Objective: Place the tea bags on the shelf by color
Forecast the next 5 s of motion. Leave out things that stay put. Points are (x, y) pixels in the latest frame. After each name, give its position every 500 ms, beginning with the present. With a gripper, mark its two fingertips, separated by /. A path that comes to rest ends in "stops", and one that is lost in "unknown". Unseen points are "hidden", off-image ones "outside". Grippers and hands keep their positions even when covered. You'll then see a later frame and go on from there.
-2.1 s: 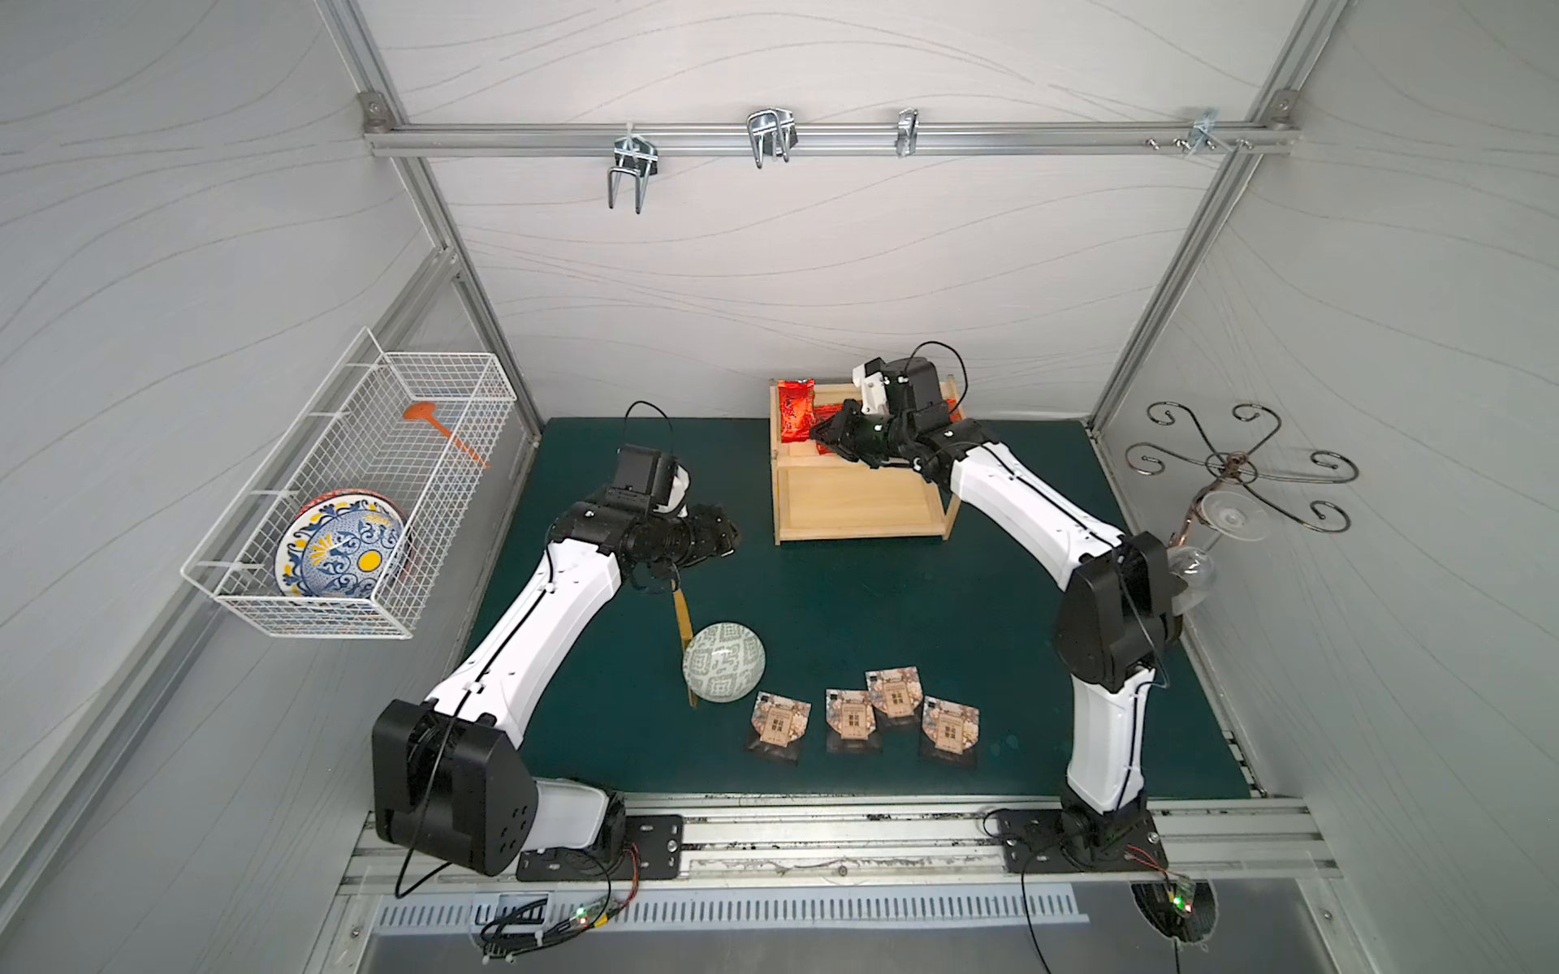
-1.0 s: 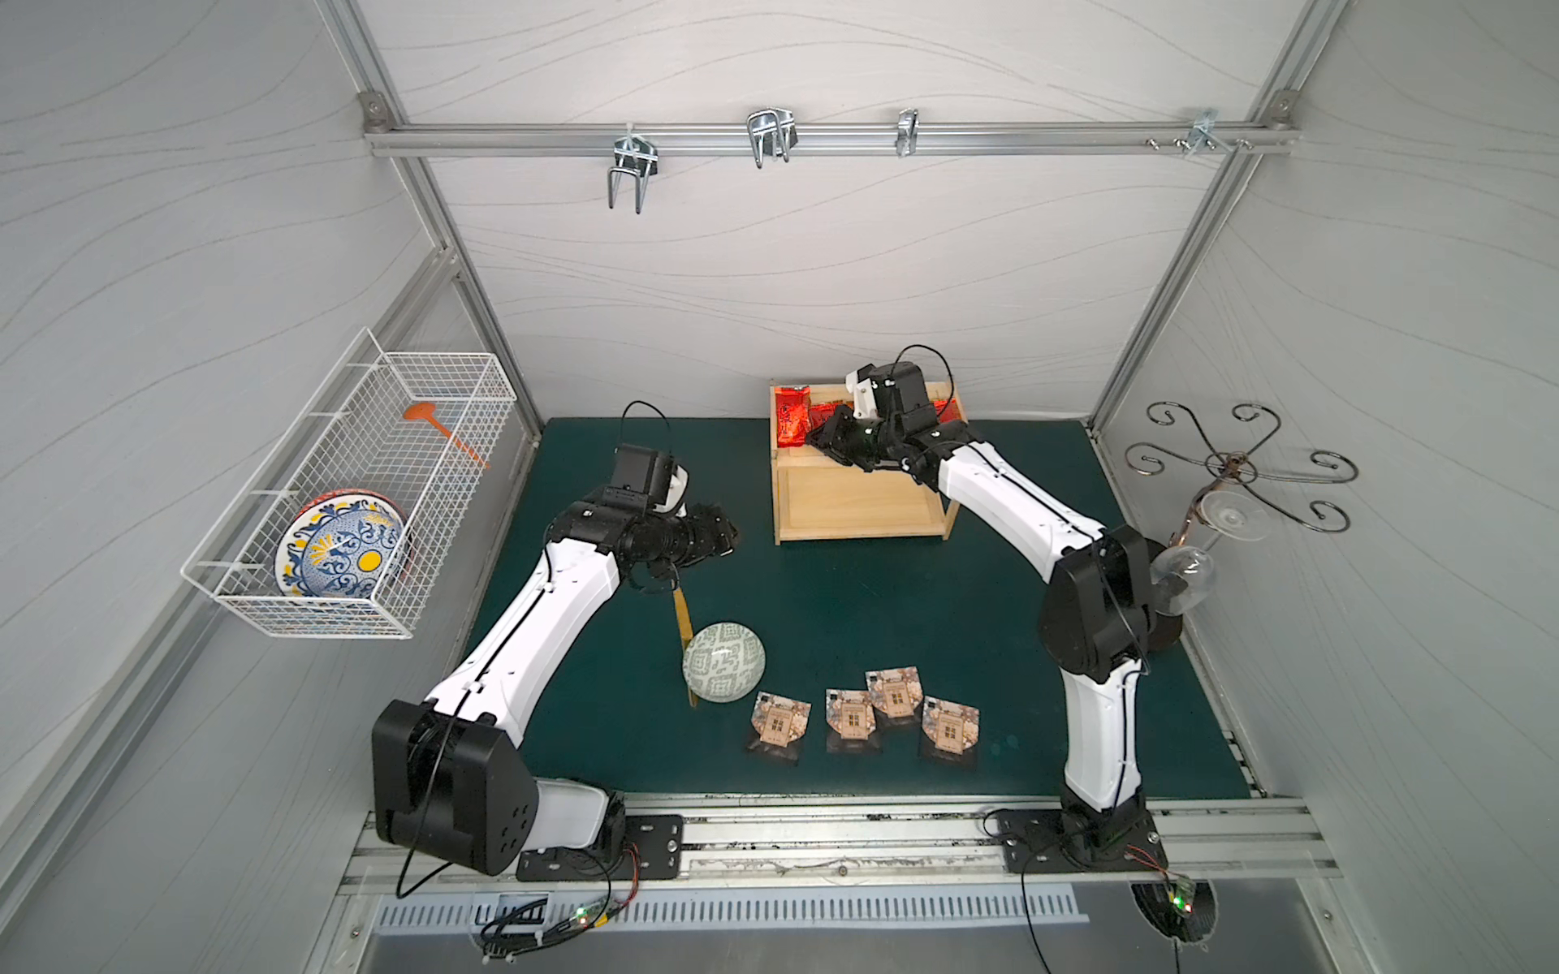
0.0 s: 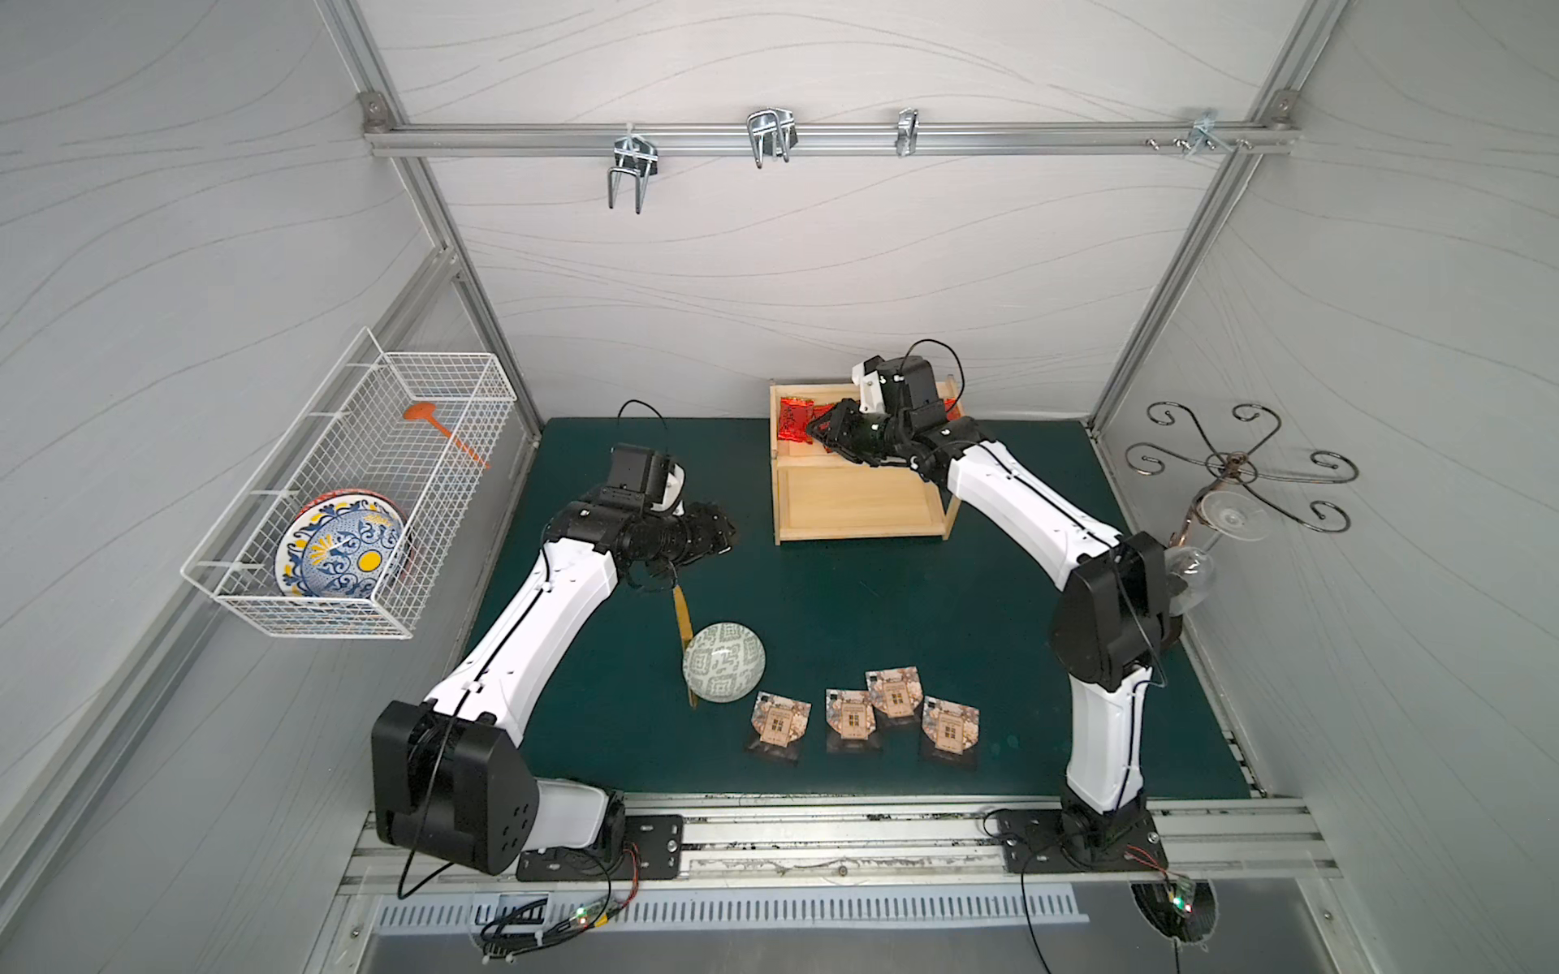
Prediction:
beige and black tea bag: (894, 696) (894, 696) (894, 696) (894, 696) (895, 697) (899, 699) (899, 699) (878, 651) (875, 612) (877, 585) (877, 584)
left gripper: (733, 543)/(728, 524) (753, 564)/(748, 542) (823, 628)/(824, 608) (868, 662)/(876, 650) (872, 673)/(882, 662) (872, 677)/(882, 667) (874, 677)/(880, 672) (868, 629)/(870, 624) (862, 593)/(863, 587) (860, 568)/(860, 563) (855, 567)/(855, 560)
right gripper: (809, 426)/(814, 441) (825, 475)/(834, 493) (904, 644)/(907, 666) (919, 698)/(924, 718) (913, 695)/(918, 714) (911, 692)/(918, 709) (911, 689)/(918, 706) (922, 630)/(932, 649) (909, 606)/(917, 626) (895, 588)/(902, 607) (896, 582)/(901, 599)

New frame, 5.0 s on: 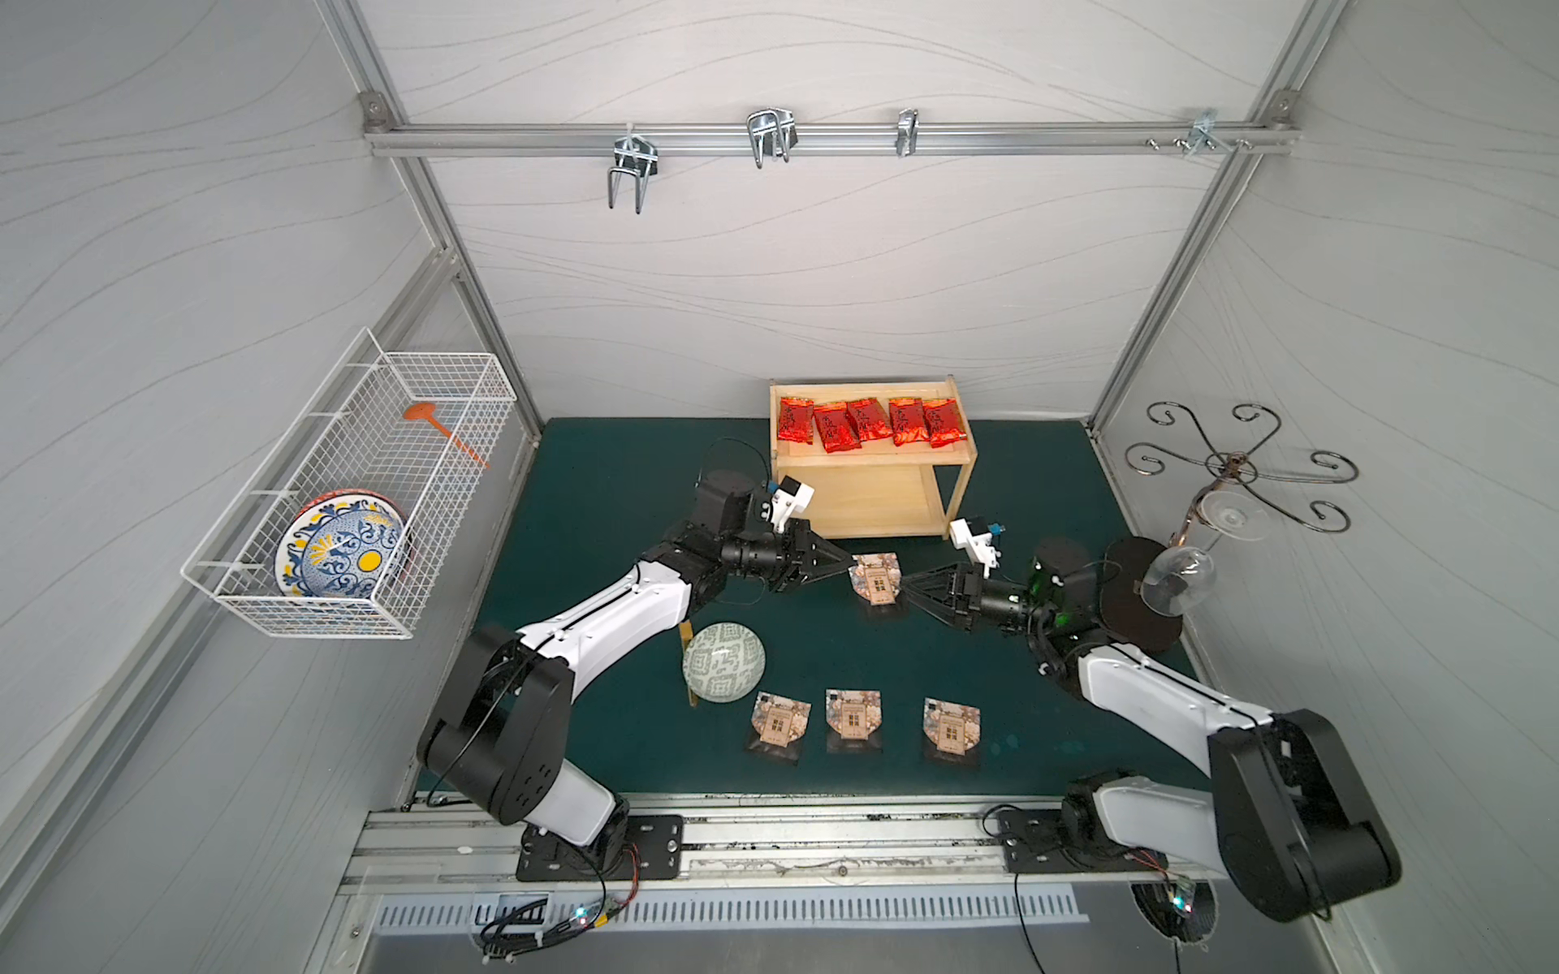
beige and black tea bag: (877, 584) (874, 584) (872, 584) (838, 554) (821, 514) (814, 528) (823, 550) (811, 558) (805, 556) (806, 514) (806, 497)
left gripper: (855, 567)/(855, 560) (853, 565)/(853, 558) (845, 572)/(845, 558) (770, 562)/(768, 539) (750, 570)/(748, 545) (748, 570)/(745, 545) (789, 553)/(796, 533) (789, 549)/(792, 537) (785, 546)/(788, 538) (782, 510)/(783, 503) (782, 497)/(779, 489)
right gripper: (896, 582)/(901, 599) (892, 587)/(894, 599) (892, 589)/(894, 597) (857, 561)/(860, 568) (833, 521)/(835, 528) (828, 533)/(831, 541) (843, 548)/(845, 555) (831, 554)/(835, 563) (822, 543)/(829, 559) (833, 521)/(838, 542) (821, 504)/(823, 524)

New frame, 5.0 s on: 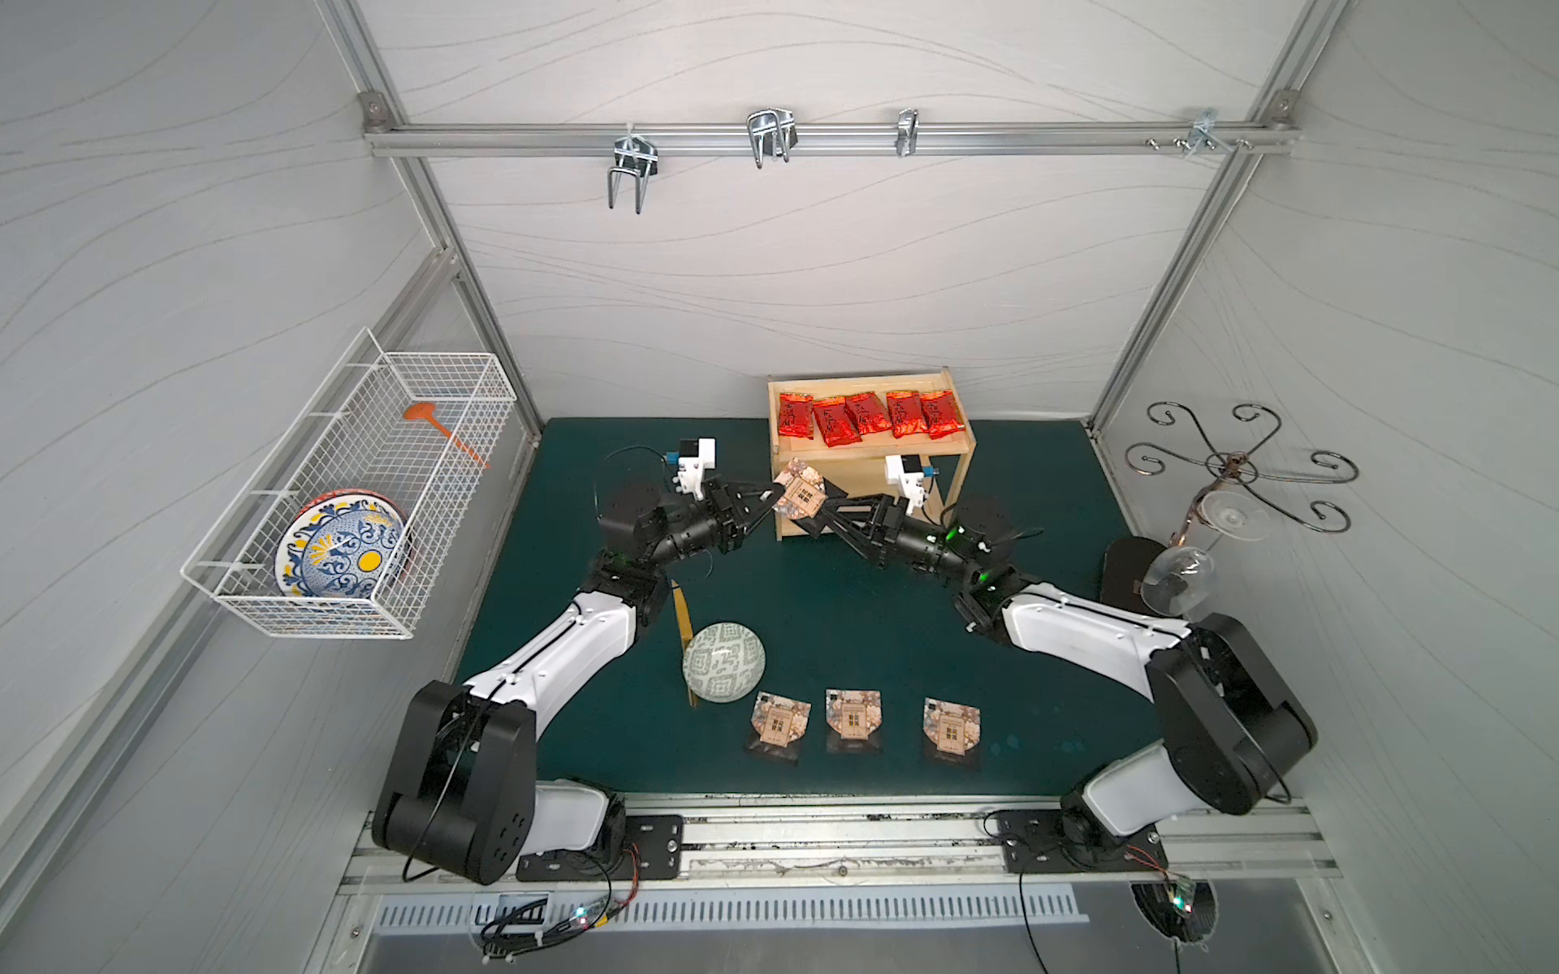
beige and black tea bag: (806, 497) (806, 502) (843, 519) (825, 502) (809, 489) stops
left gripper: (782, 497)/(779, 489) (777, 506)/(772, 487) (738, 567)/(728, 543) (730, 586)/(720, 561) (726, 593)/(719, 567) stops
right gripper: (821, 504)/(823, 524) (826, 511)/(828, 519) (860, 528)/(862, 536) (831, 518)/(834, 526) (814, 505)/(815, 512) (812, 505)/(808, 512) (814, 509)/(806, 517) stops

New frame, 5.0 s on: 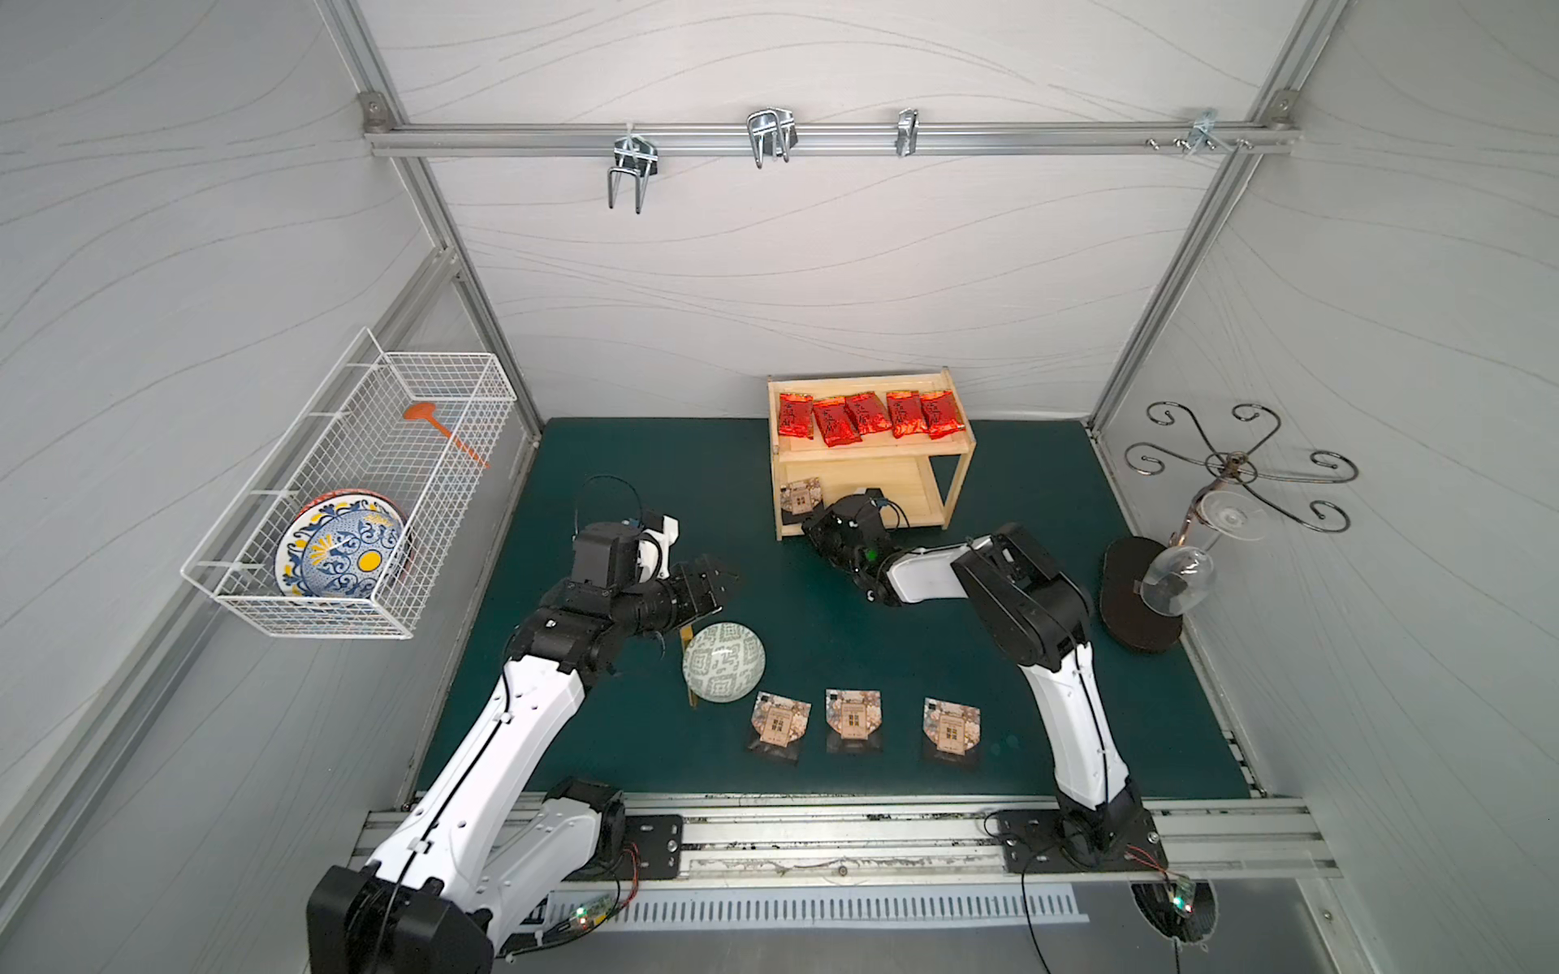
beige and black tea bag: (853, 718) (853, 718) (853, 718) (853, 718) (853, 718) (853, 718) (853, 718) (854, 718) (857, 717) (861, 713) (863, 670)
left gripper: (724, 597)/(716, 570) (724, 597)/(716, 570) (724, 597)/(716, 570) (743, 606)/(738, 582) (814, 665)/(816, 640) (838, 665)/(840, 644) (836, 676)/(843, 658) (830, 691)/(841, 678) (834, 695)/(842, 685) (840, 695)/(845, 688) (846, 654)/(847, 649)
right gripper: (814, 511)/(801, 526) (801, 502)/(804, 519) (806, 509)/(811, 526) (835, 589)/(843, 611) (870, 718)/(877, 738) (872, 706)/(879, 728) (875, 703)/(883, 725) (877, 702)/(885, 724) (879, 692)/(886, 714) (886, 671)/(893, 693) (903, 626)/(911, 650)

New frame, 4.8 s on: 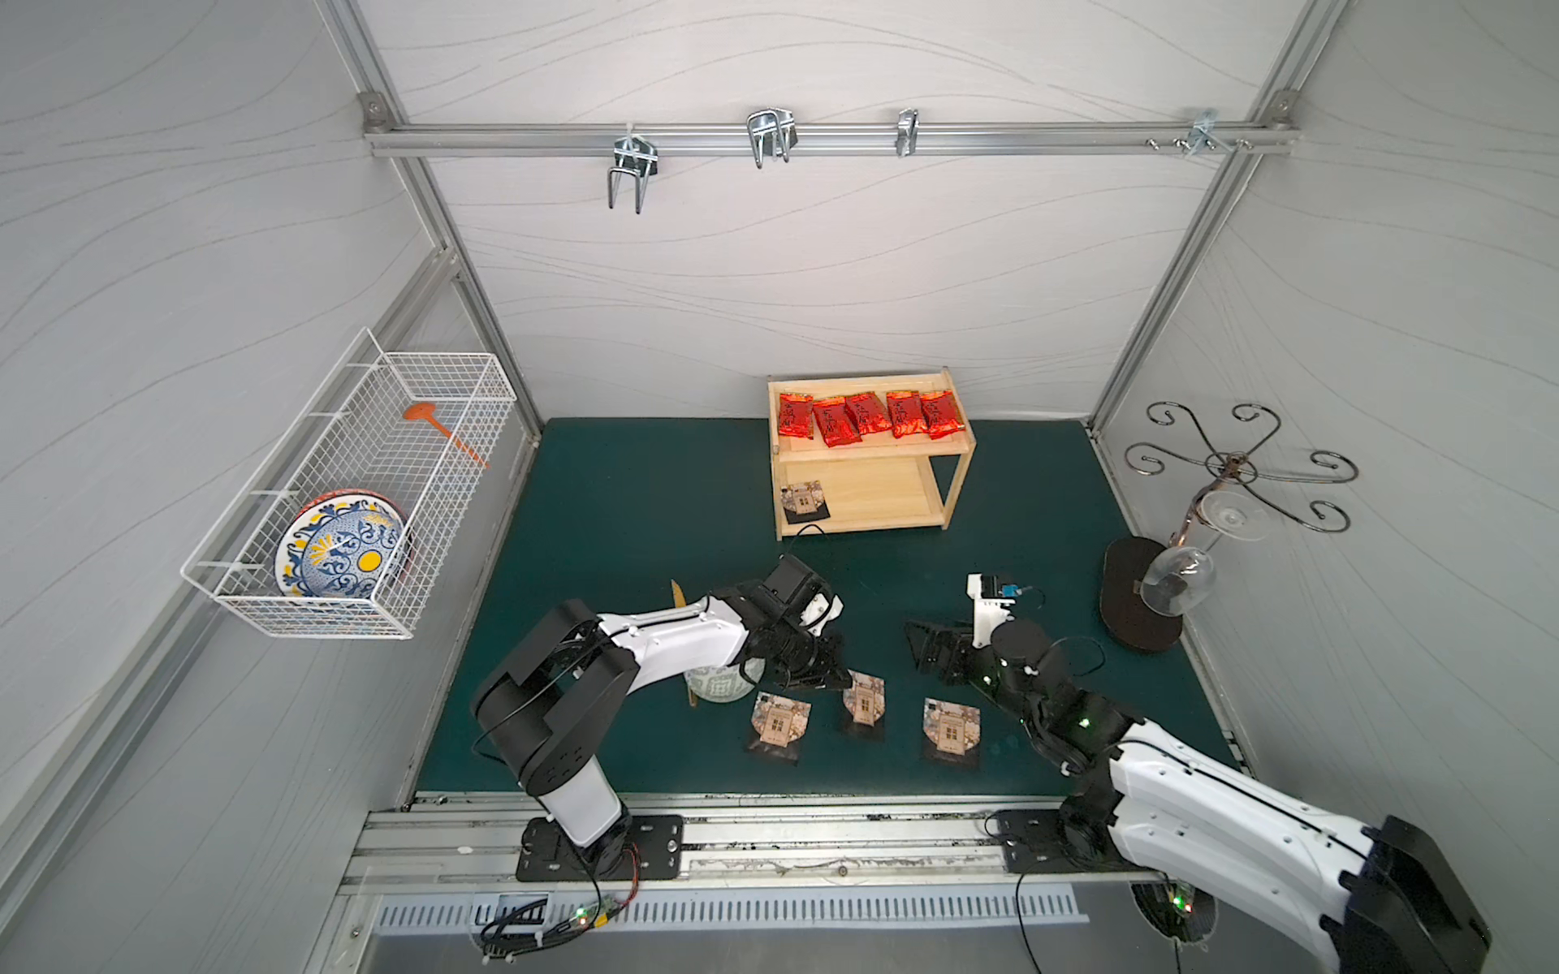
beige and black tea bag: (865, 704) (861, 620) (867, 568) (872, 554) (873, 553) (869, 545) (850, 514) (845, 490) stops
left gripper: (848, 684)/(850, 679) (842, 609)/(843, 603) (846, 563)/(845, 556) (849, 550)/(848, 543) (846, 553)/(844, 541) (811, 562)/(804, 543) (752, 575)/(742, 549) stops
right gripper: (906, 631)/(913, 655) (897, 620)/(907, 643) (888, 594)/(896, 615) (884, 572)/(889, 590) (887, 566)/(888, 578) (881, 556)/(881, 563) (858, 527)/(857, 534) (853, 503)/(848, 510) (851, 499)/(846, 506) (846, 496)/(843, 506) (840, 492)/(840, 506)

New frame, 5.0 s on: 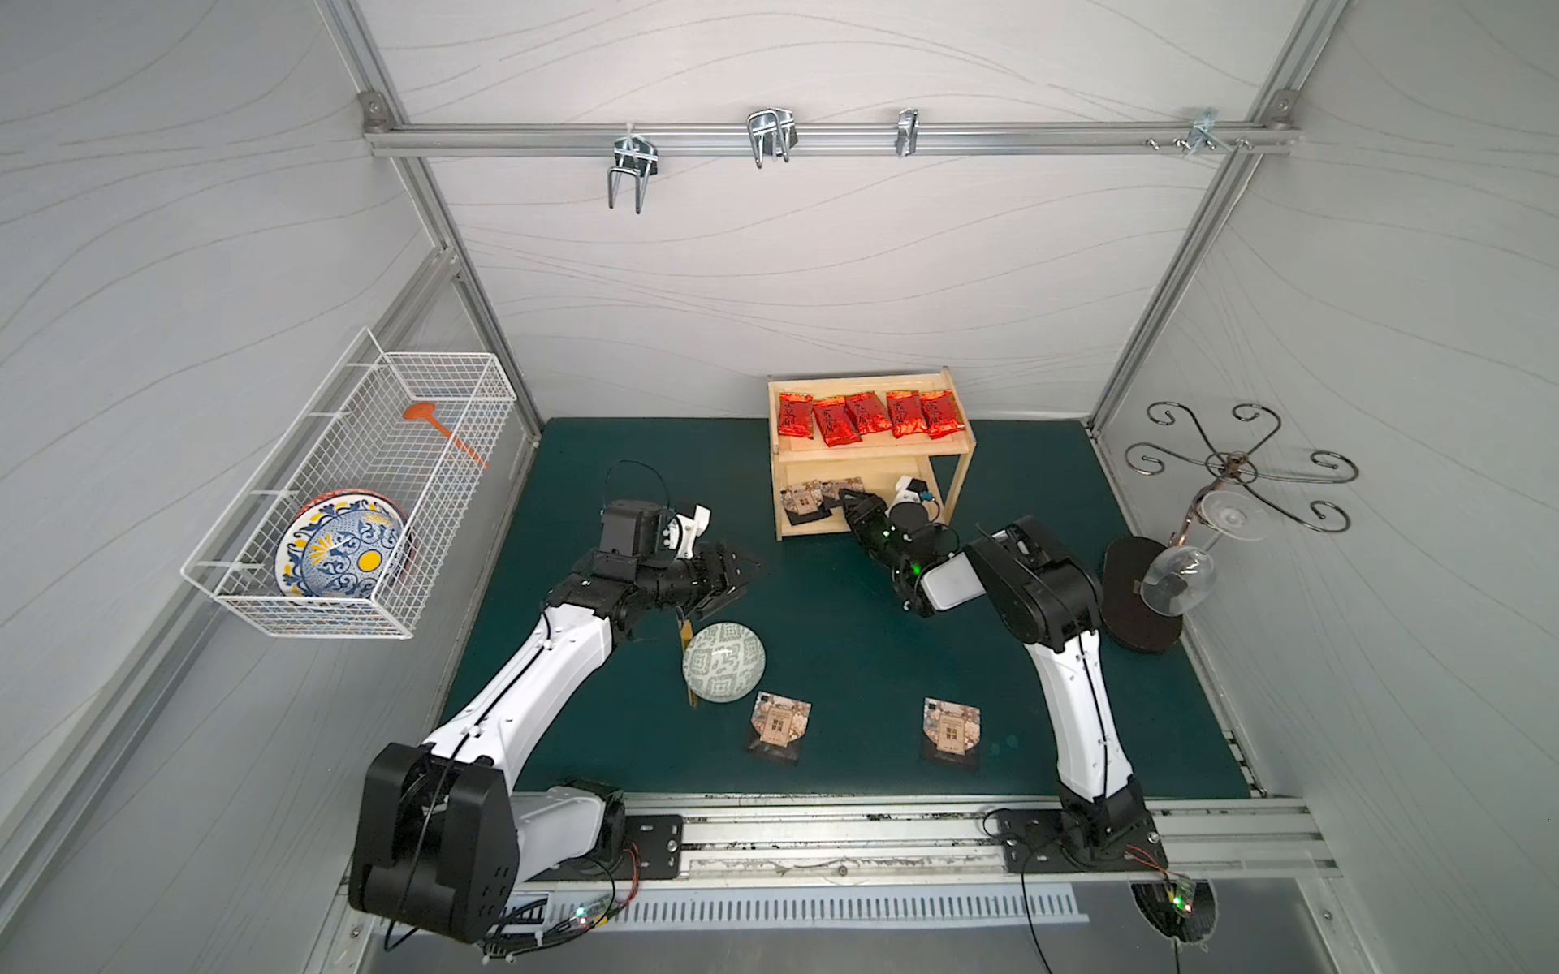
beige and black tea bag: (779, 726) (779, 726) (779, 726) (779, 726) (779, 726) (779, 724) (798, 702) (819, 673) stops
left gripper: (743, 582)/(736, 555) (748, 580)/(741, 555) (750, 580)/(743, 555) (745, 580)/(737, 555) (740, 589)/(733, 564) (738, 594)/(731, 570) (741, 595)/(733, 571) (746, 598)/(739, 574) (780, 608)/(776, 585) (799, 623)/(801, 603) (806, 637)/(815, 621)
right gripper: (840, 492)/(840, 506) (840, 491)/(842, 508) (844, 494)/(848, 511) (855, 508)/(860, 527) (794, 659)/(807, 682) (759, 743)/(772, 767) (778, 722)/(787, 745) (810, 692)/(818, 713) (844, 665)/(853, 690) stops

